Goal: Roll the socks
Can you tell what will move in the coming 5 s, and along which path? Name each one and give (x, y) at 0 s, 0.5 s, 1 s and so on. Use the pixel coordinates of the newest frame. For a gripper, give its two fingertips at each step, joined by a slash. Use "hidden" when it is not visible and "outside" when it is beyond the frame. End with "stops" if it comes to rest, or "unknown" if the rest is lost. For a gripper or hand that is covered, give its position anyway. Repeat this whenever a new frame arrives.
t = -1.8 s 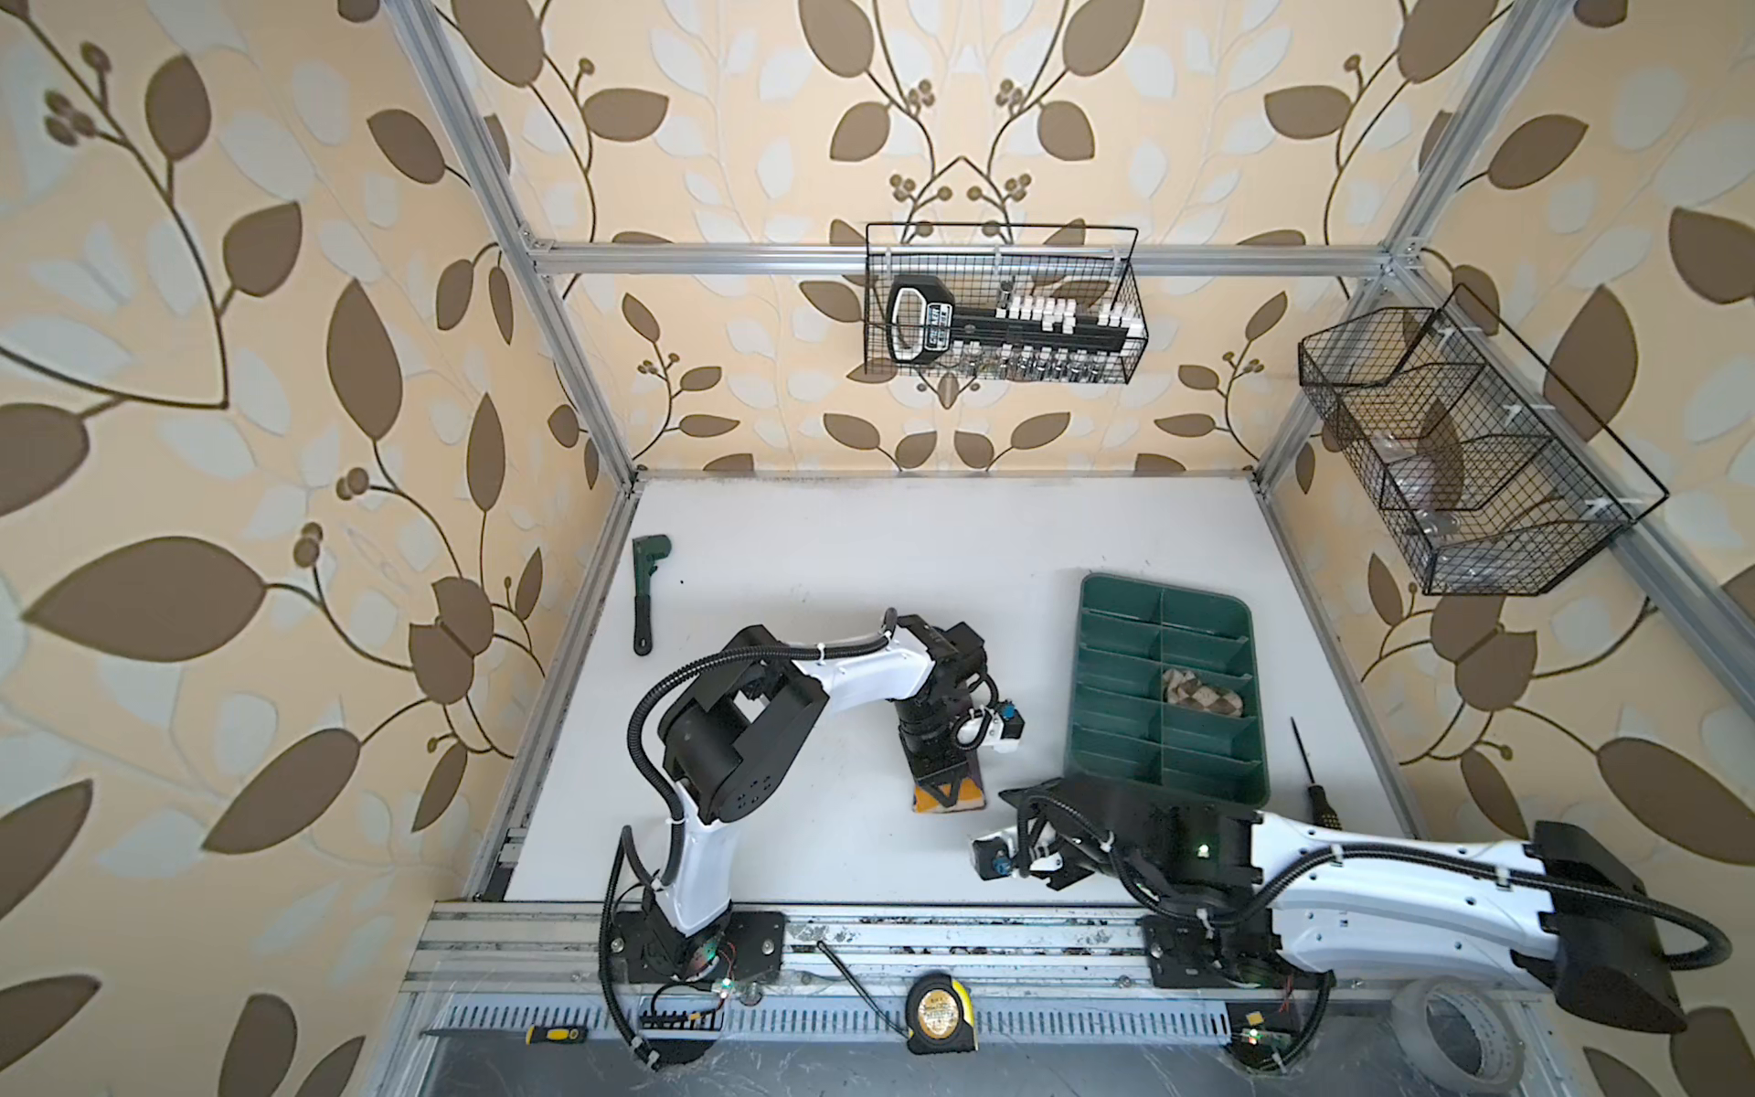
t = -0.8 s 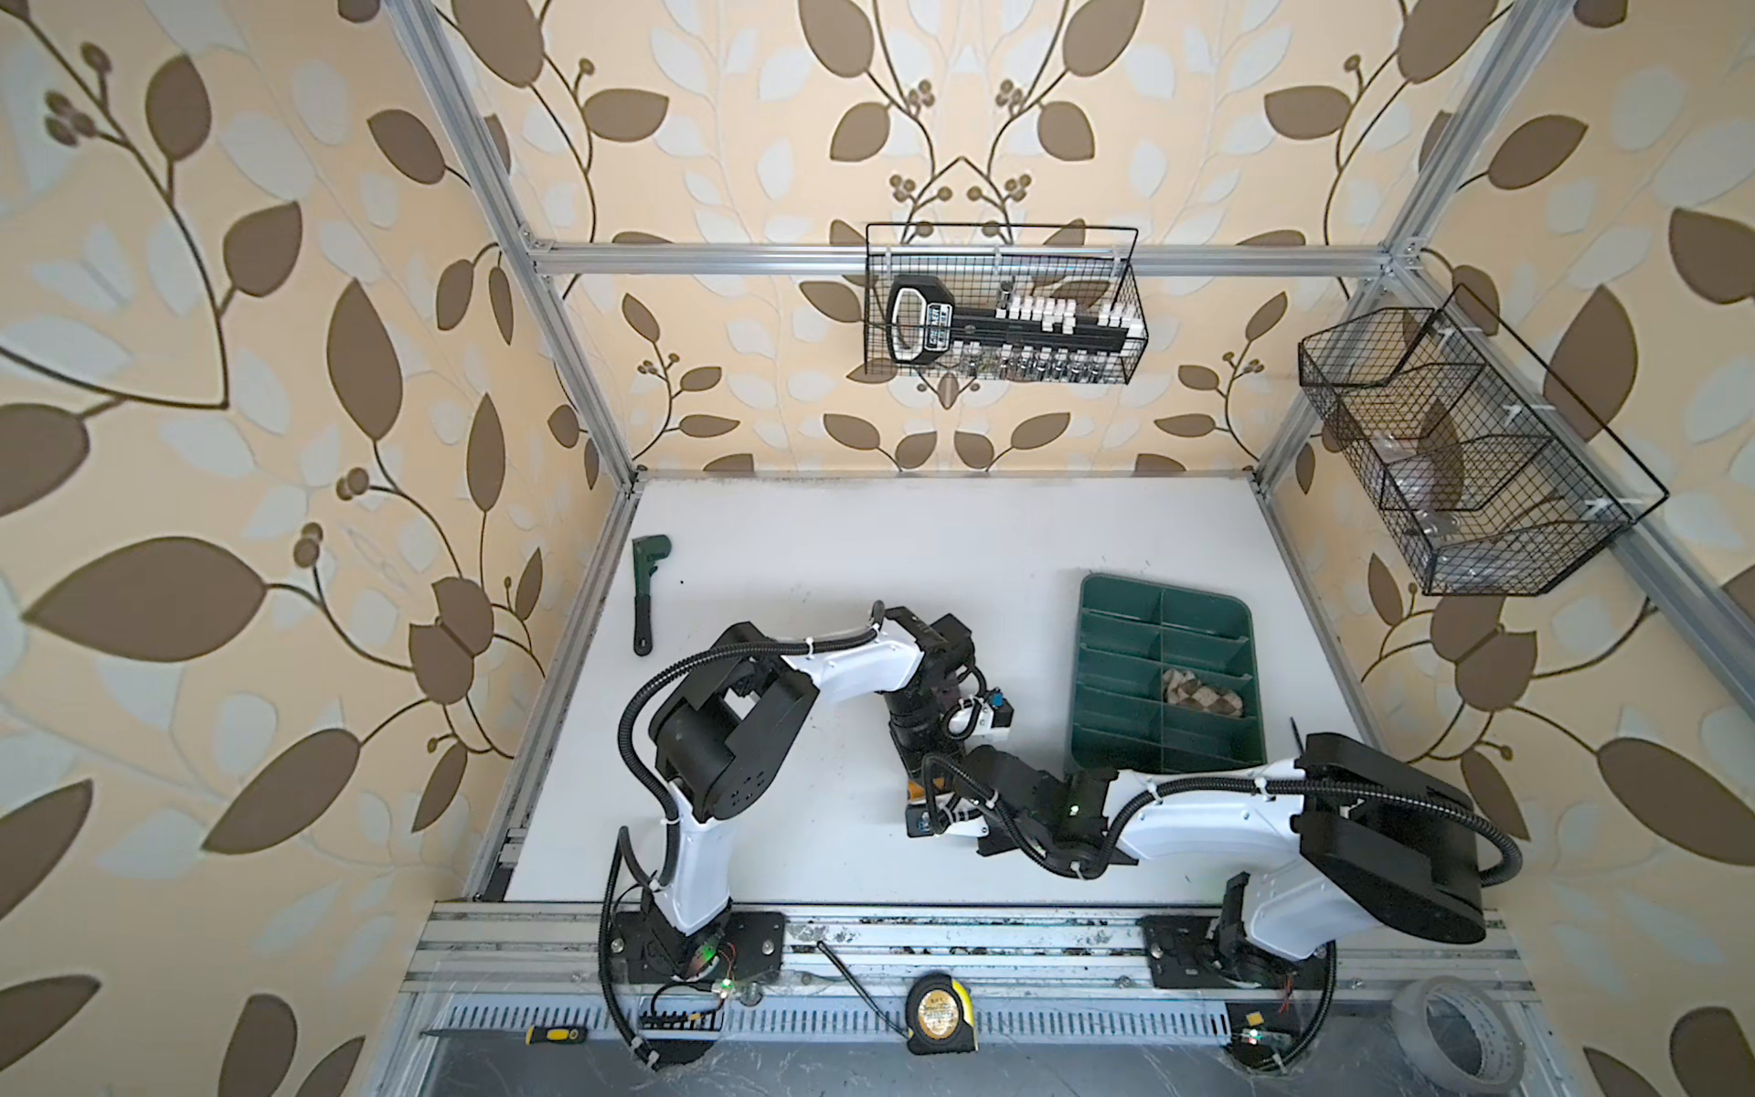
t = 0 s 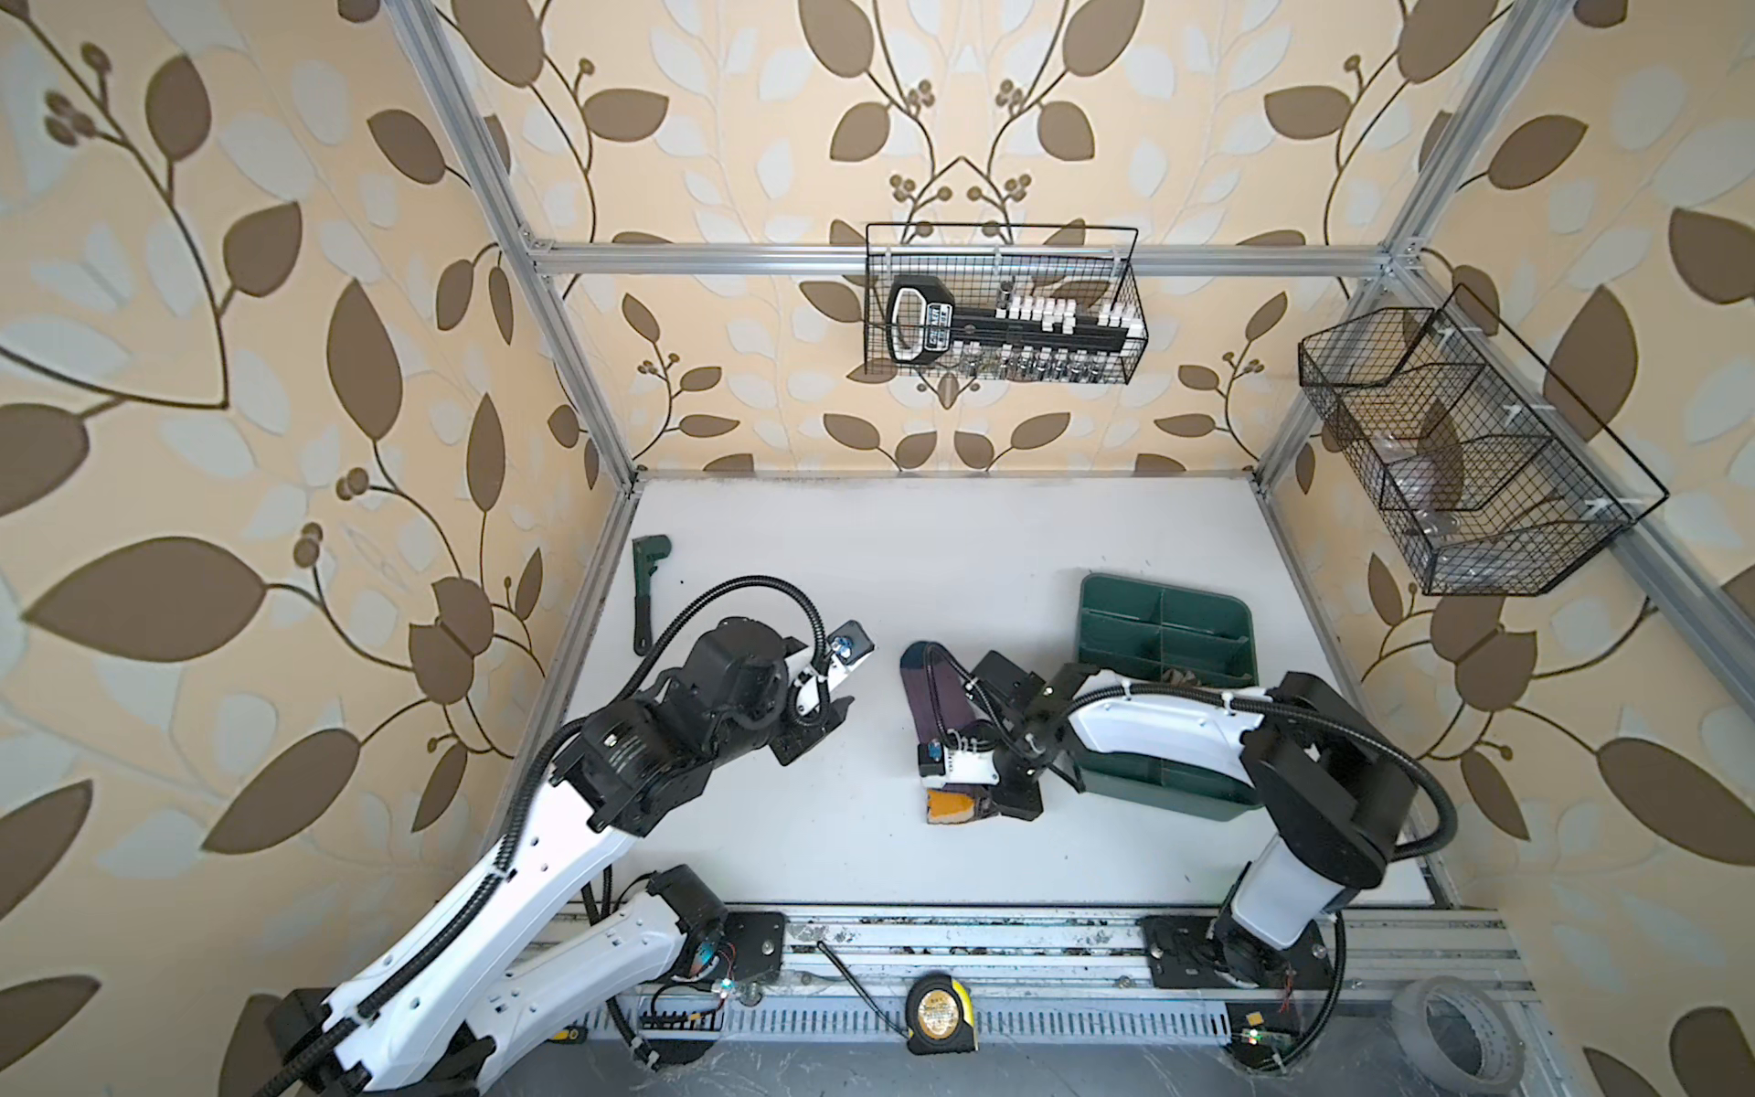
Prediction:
robot's left gripper: (824, 660)/(850, 700) (912, 781)/(913, 832) (944, 787)/(946, 815) (947, 804)/(948, 811) (955, 813)/(956, 820) (958, 816)/(960, 820) (958, 818)/(960, 822) (949, 793)/(955, 805) (840, 650)/(887, 697) (827, 664)/(878, 732) (942, 767)/(944, 847)
robot's right gripper: (980, 810)/(980, 809) (978, 807)/(978, 806) (977, 807)/(977, 806) (993, 774)/(994, 754) (1115, 569)/(1137, 560) (1018, 795)/(1021, 753) (1000, 821)/(994, 787) (989, 798)/(989, 796) (1002, 824)/(1002, 822) stops

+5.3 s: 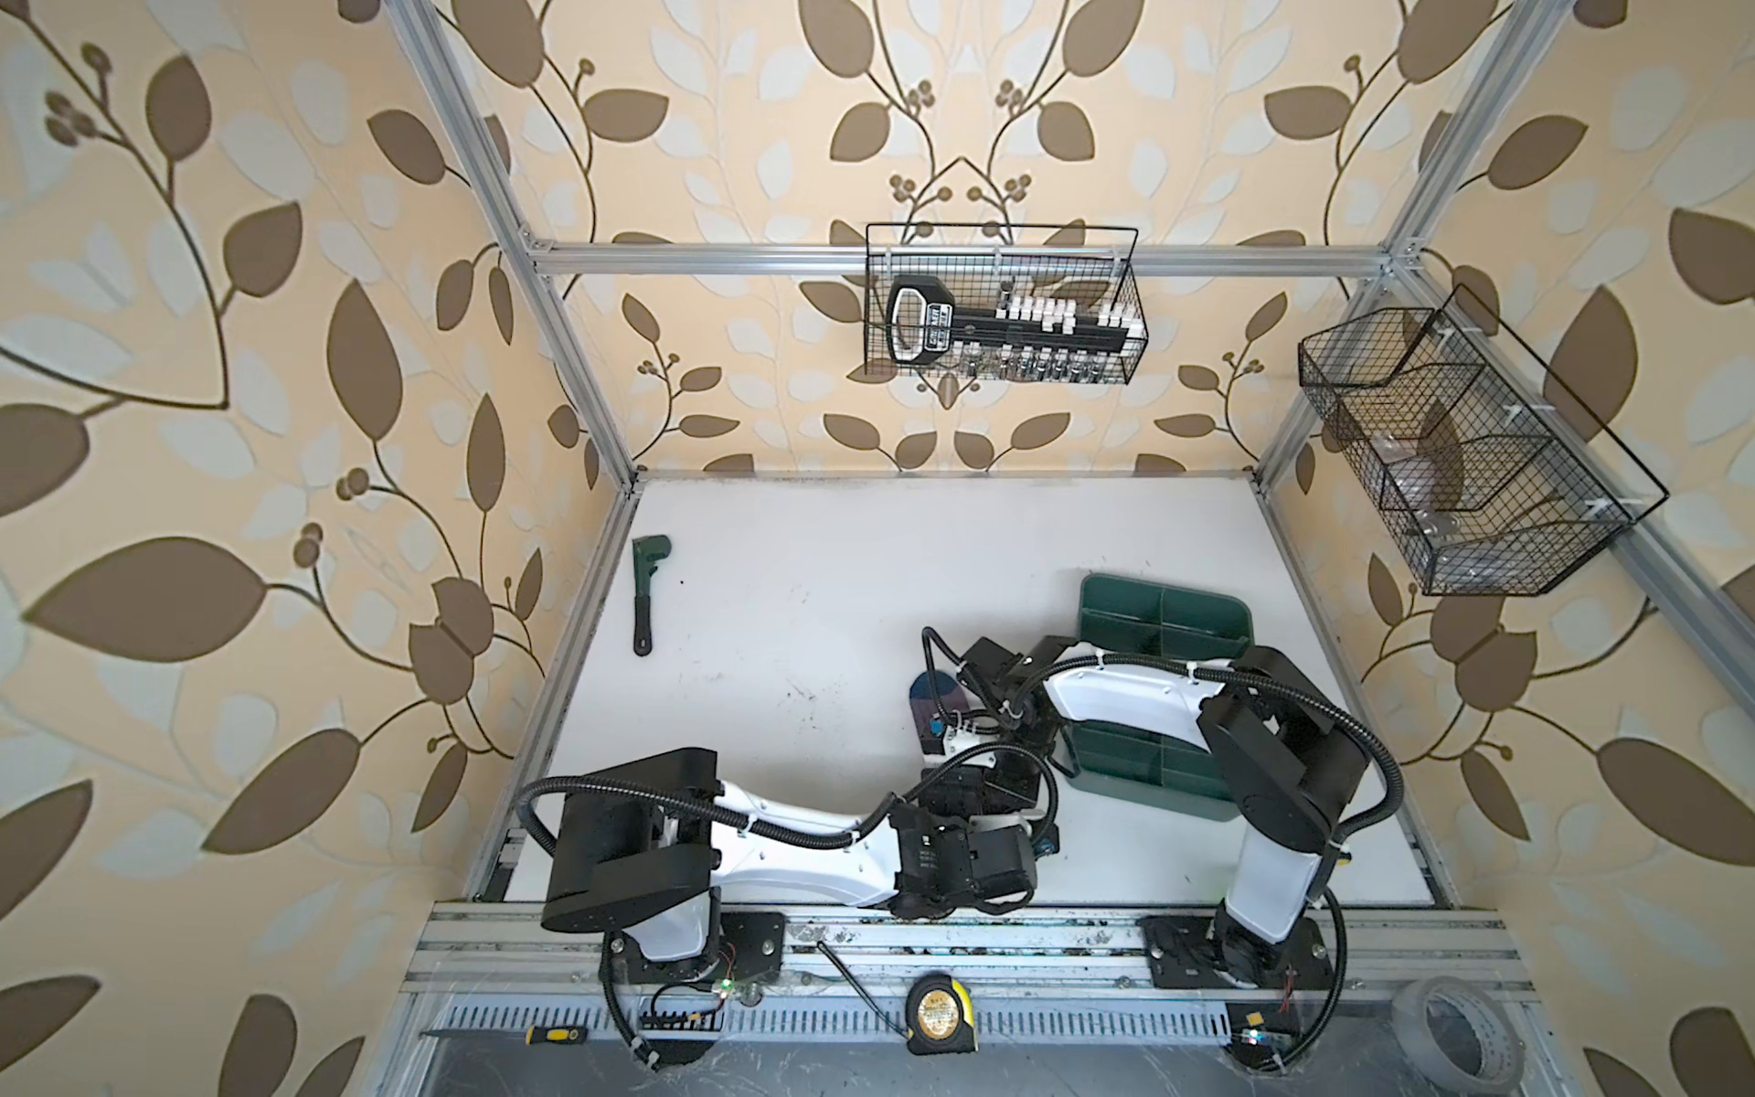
robot's left gripper: (959, 764)/(963, 829) (940, 788)/(941, 796) (953, 783)/(956, 788) (958, 784)/(961, 787) (958, 785)/(964, 791) (905, 694)/(930, 725) (866, 724)/(885, 793) (938, 776)/(935, 840) (948, 779)/(949, 814) (953, 796)/(954, 812) (958, 793)/(963, 807)
robot's right gripper: (992, 817)/(992, 816) (1000, 778)/(1009, 747) (1131, 636)/(1169, 611) (1021, 834)/(1014, 778) (985, 791)/(983, 785) (988, 810)/(988, 809) (975, 825)/(975, 824) (977, 822)/(977, 821) (980, 816)/(980, 816) (996, 741)/(1024, 682) (1116, 632)/(1177, 597)

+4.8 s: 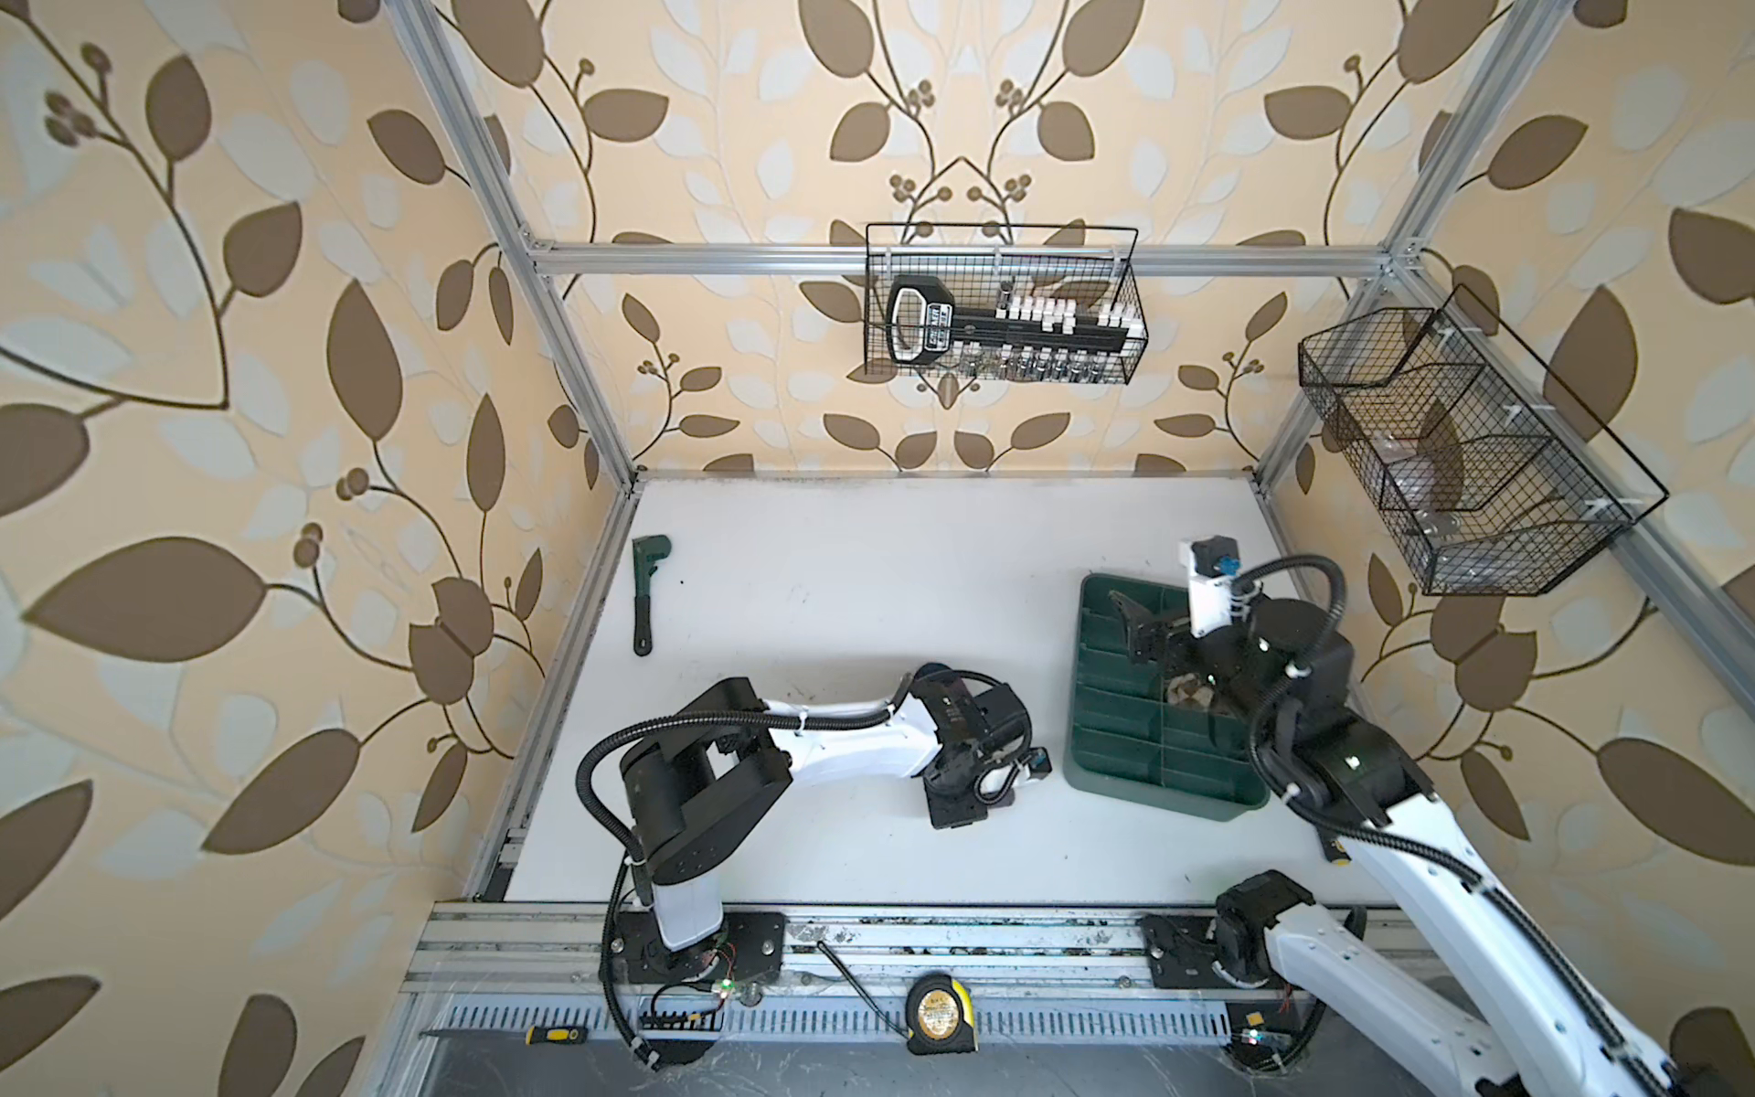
robot's left gripper: (958, 795)/(961, 811) (958, 790)/(966, 801) (958, 793)/(966, 803) (935, 762)/(957, 786) (737, 612)/(817, 653) (898, 716)/(917, 785) (953, 793)/(944, 844) (937, 795)/(937, 803) (942, 796)/(943, 804) stops
robot's right gripper: (1117, 596)/(1193, 573) (1038, 831)/(1039, 768) (990, 791)/(989, 764) (981, 804)/(981, 802) (974, 822)/(974, 820) (971, 815)/(971, 813) (971, 814)/(971, 813) (973, 800)/(973, 796) (1024, 708)/(1045, 677) (1055, 736)/(1077, 677) (999, 813)/(992, 765)

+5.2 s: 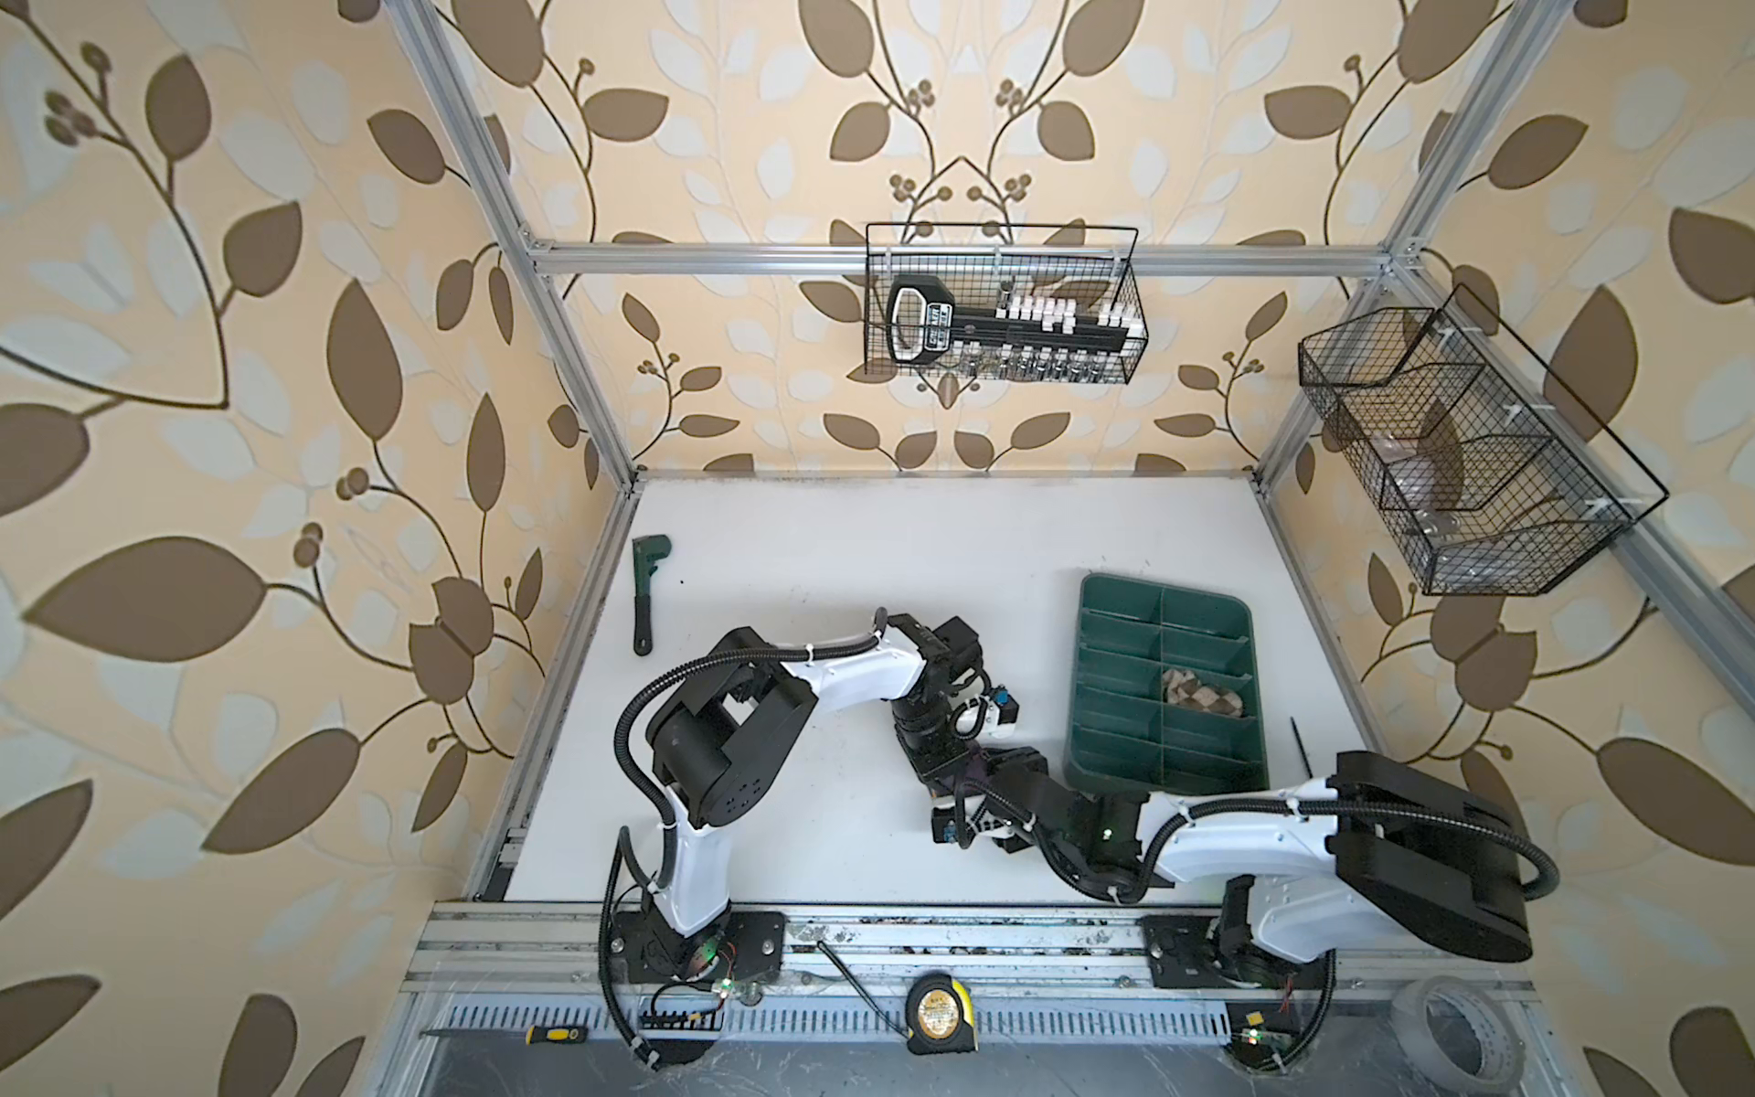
robot's left gripper: (951, 792)/(954, 798) (944, 789)/(947, 795) (833, 667)/(877, 722) (853, 703)/(899, 735) (885, 716)/(915, 733) (879, 714)/(909, 726) (902, 699)/(927, 709) (915, 691)/(939, 701) (918, 691)/(942, 699) (916, 684)/(950, 699) (890, 547)/(943, 573)
robot's right gripper: (989, 795)/(985, 754) (974, 787)/(972, 774) (978, 822)/(976, 806) (978, 823)/(976, 807) (983, 823)/(981, 807) (988, 811)/(988, 795) (985, 819)/(985, 803) (974, 819)/(972, 802) (978, 822)/(973, 804) (992, 820)/(989, 802) (996, 826)/(992, 805)

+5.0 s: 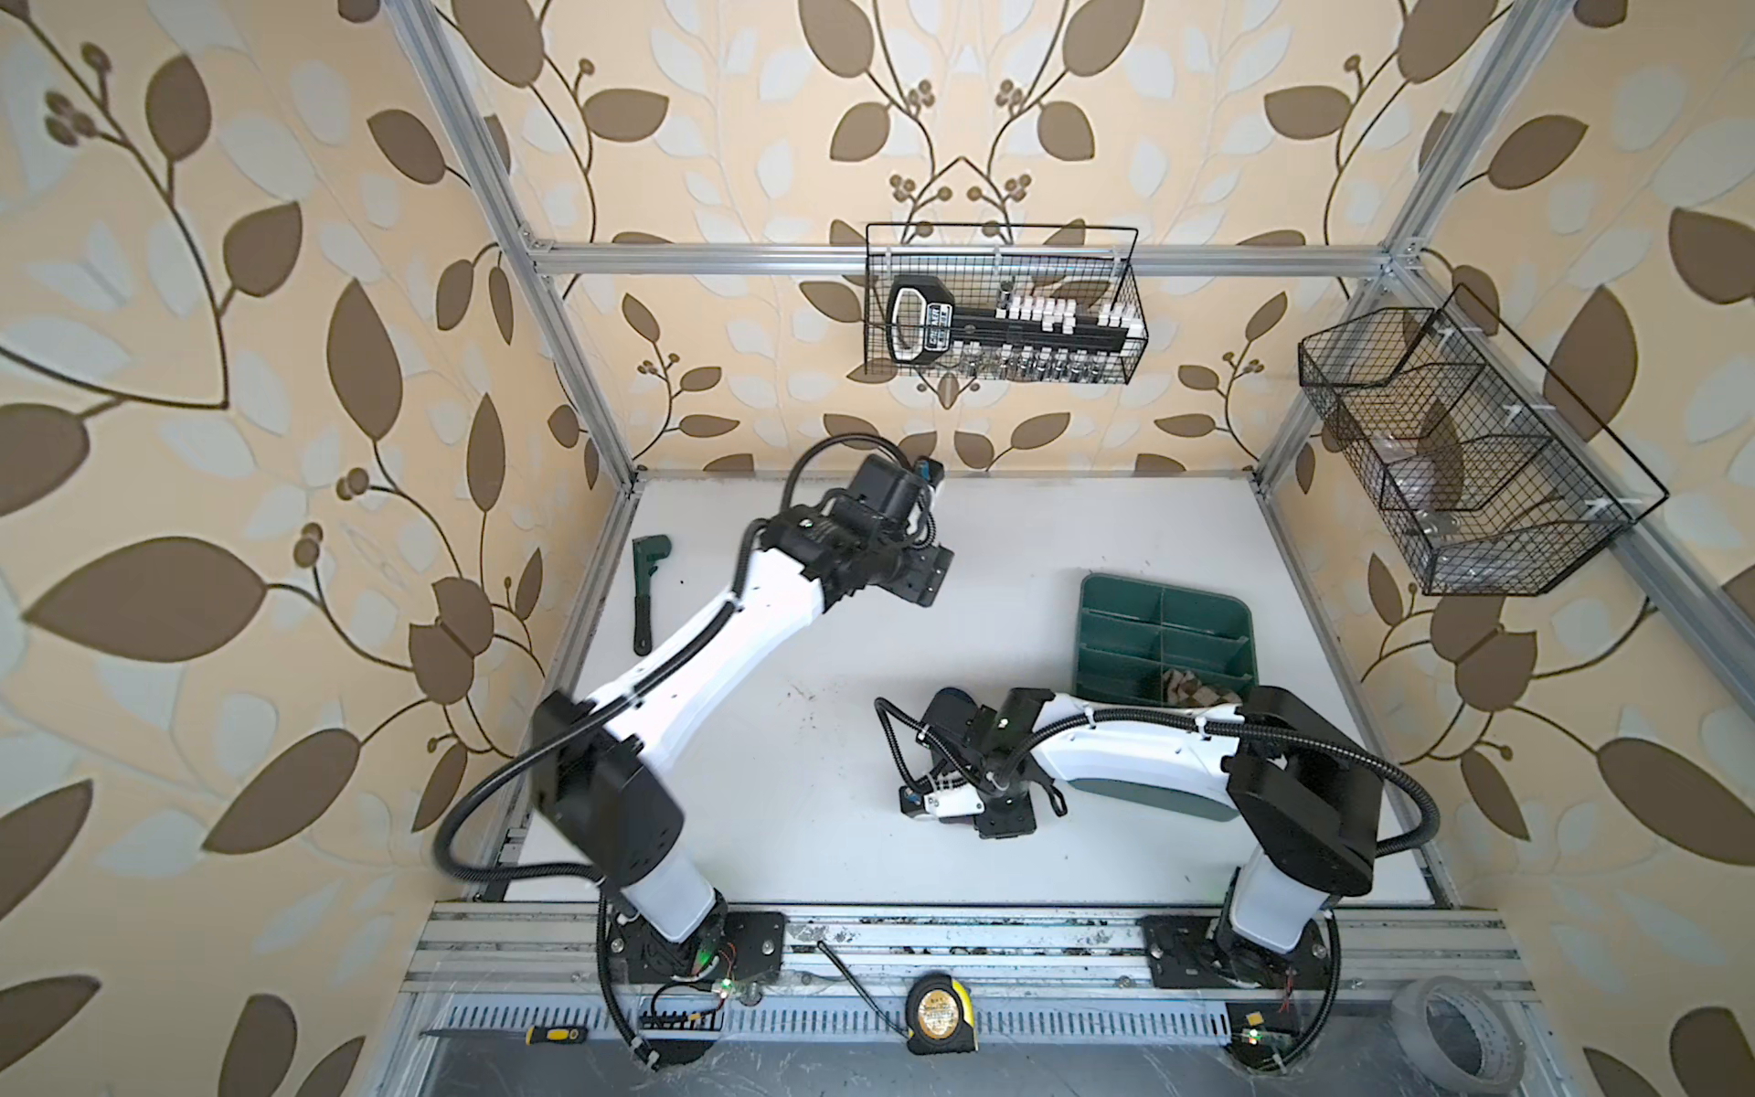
robot's left gripper: (890, 547)/(943, 573) (891, 670)/(910, 752) (969, 802)/(956, 858) (950, 776)/(948, 811) (952, 790)/(952, 796) (954, 785)/(955, 793) (958, 782)/(960, 788) (956, 799)/(959, 803) (956, 799)/(959, 803) (926, 745)/(939, 772) (829, 664)/(855, 707)
robot's right gripper: (996, 826)/(992, 805) (990, 824)/(989, 804) (989, 821)/(989, 802) (989, 816)/(989, 798) (993, 805)/(994, 742) (1069, 625)/(1132, 578) (1095, 676)/(1131, 633) (1026, 815)/(1016, 777) (985, 793)/(978, 768) (996, 800)/(995, 795) (995, 816)/(994, 811)

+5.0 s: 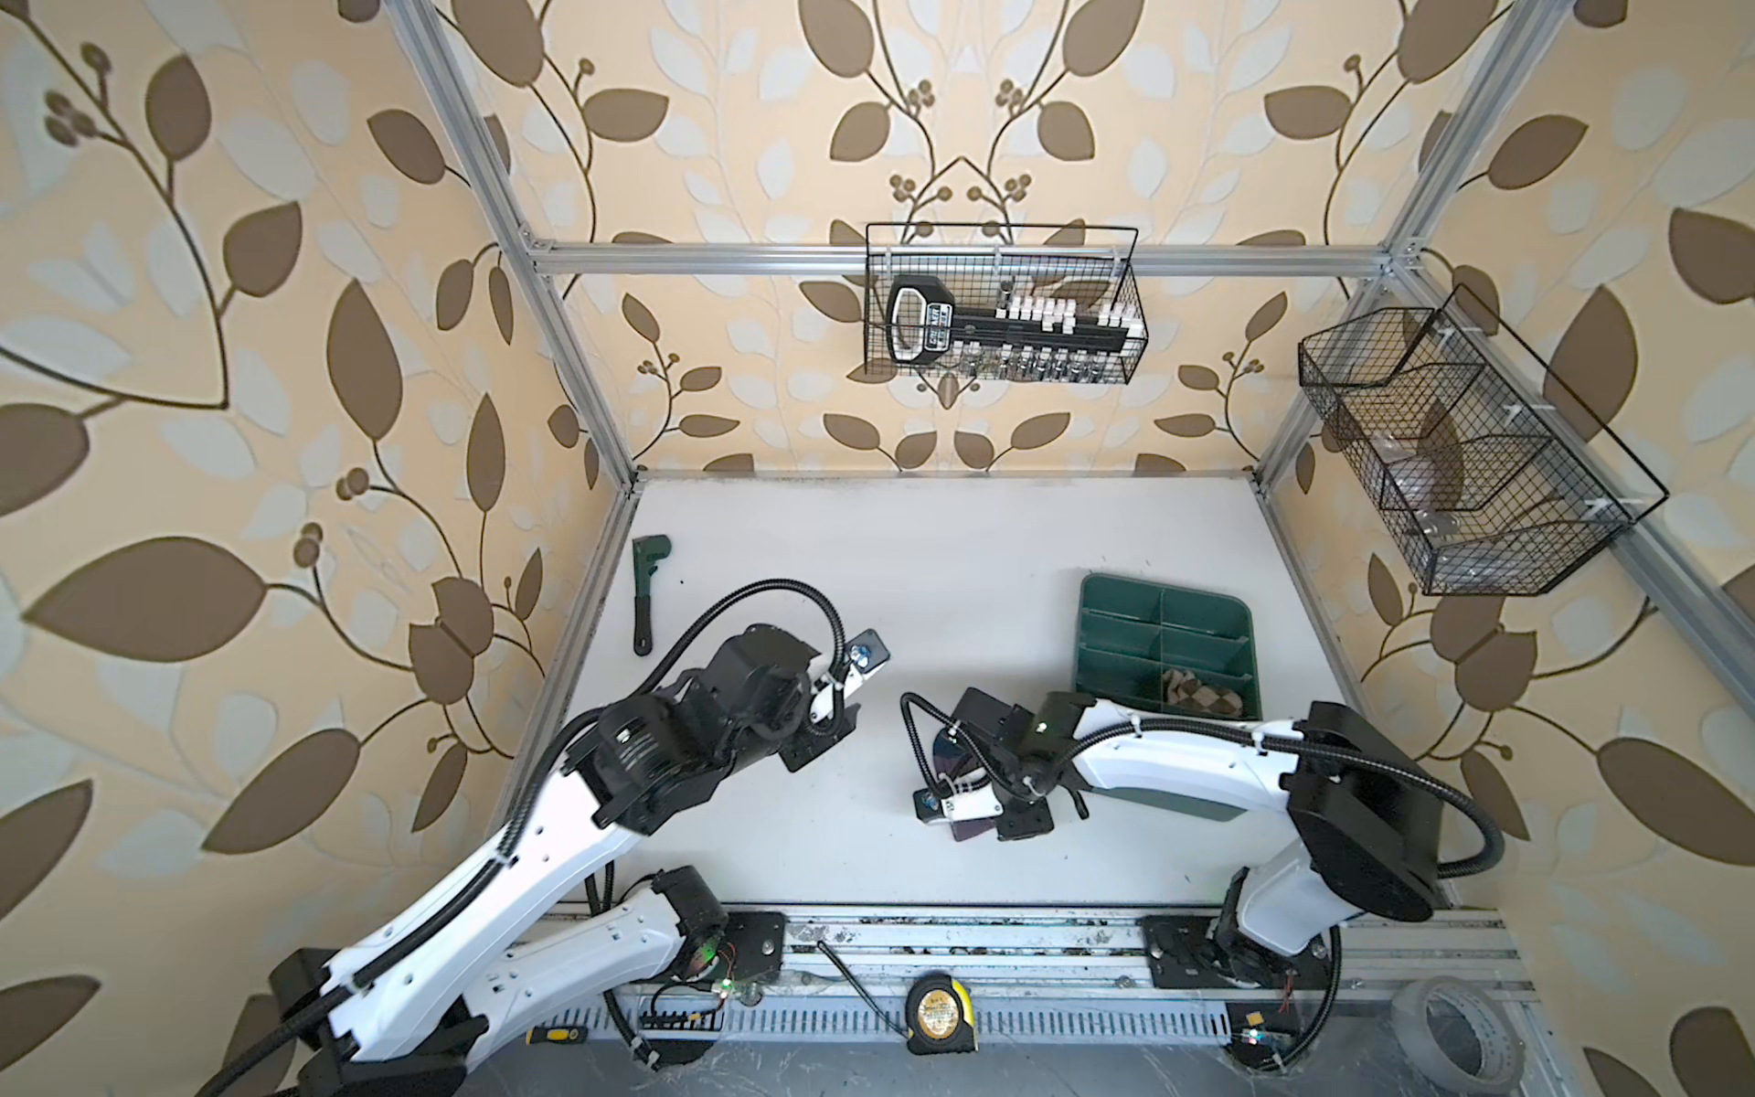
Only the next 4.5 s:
robot's left gripper: (829, 664)/(855, 707) (939, 788)/(934, 840) (960, 793)/(963, 835) (968, 779)/(969, 783) (965, 770)/(966, 774) (961, 769)/(962, 772) (955, 781)/(956, 783) (947, 772)/(952, 779) (915, 751)/(926, 761) (927, 741)/(942, 750)
robot's right gripper: (995, 816)/(994, 811) (978, 806)/(976, 796) (978, 804)/(976, 794) (998, 780)/(998, 759) (1055, 649)/(1072, 620) (1048, 796)/(1045, 757) (976, 787)/(967, 753) (971, 773)/(969, 765) (996, 778)/(995, 770) (993, 775)/(992, 767)

